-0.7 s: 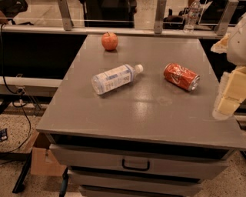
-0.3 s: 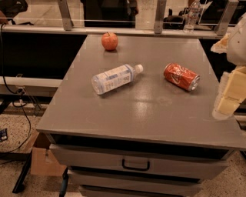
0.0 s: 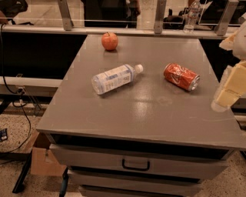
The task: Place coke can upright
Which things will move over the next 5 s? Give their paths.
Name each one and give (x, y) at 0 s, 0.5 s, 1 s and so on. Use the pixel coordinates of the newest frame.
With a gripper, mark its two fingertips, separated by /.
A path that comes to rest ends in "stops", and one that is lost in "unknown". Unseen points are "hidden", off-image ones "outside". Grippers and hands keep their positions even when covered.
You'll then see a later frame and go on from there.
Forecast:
red coke can: (182, 77) (182, 77) (182, 77) (182, 77) (182, 77) (182, 77) (181, 73) (181, 67) (180, 60) (186, 43) (188, 42)
robot gripper: (216, 109)/(220, 45) (209, 87)/(219, 50) (199, 76)/(212, 53) (187, 73)/(199, 55) (175, 77)/(186, 59) (170, 79)/(181, 61) (168, 76)/(179, 59) (169, 70)/(178, 56) (169, 65)/(178, 52) (174, 48)/(183, 34) (177, 46)/(185, 31)

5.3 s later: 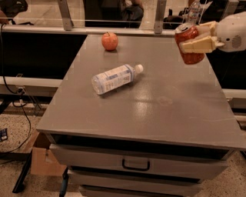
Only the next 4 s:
red coke can: (189, 43) (188, 54) (184, 61) (180, 66) (178, 69) (179, 71) (179, 73) stops
robot gripper: (181, 47)/(187, 31) (180, 57)/(185, 42) (177, 64)/(182, 50) (175, 69)/(179, 55) (173, 72)/(177, 58) (177, 80)/(177, 57) (182, 87)/(176, 56) (190, 92)/(183, 54) (203, 93)/(202, 49)

